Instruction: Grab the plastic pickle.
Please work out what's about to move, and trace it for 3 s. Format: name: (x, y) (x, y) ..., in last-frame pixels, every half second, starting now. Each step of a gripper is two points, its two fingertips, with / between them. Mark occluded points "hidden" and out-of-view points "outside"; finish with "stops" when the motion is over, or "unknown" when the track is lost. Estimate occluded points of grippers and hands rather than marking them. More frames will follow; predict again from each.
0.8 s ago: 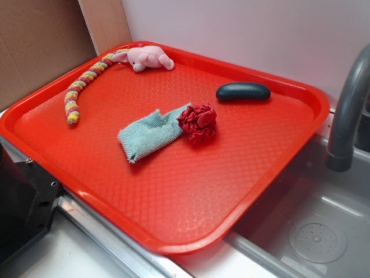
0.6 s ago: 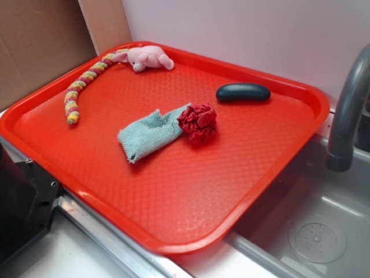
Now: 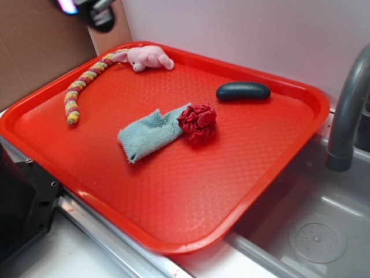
dark green plastic pickle: (243, 92) (243, 92) (243, 93) (245, 96) (214, 95) hidden hidden
robot's right gripper: (81, 15)/(107, 27) (170, 55)/(195, 69) (237, 82)/(257, 103) (248, 95)/(263, 117) (228, 103)/(238, 119) (151, 28)/(170, 34) outside

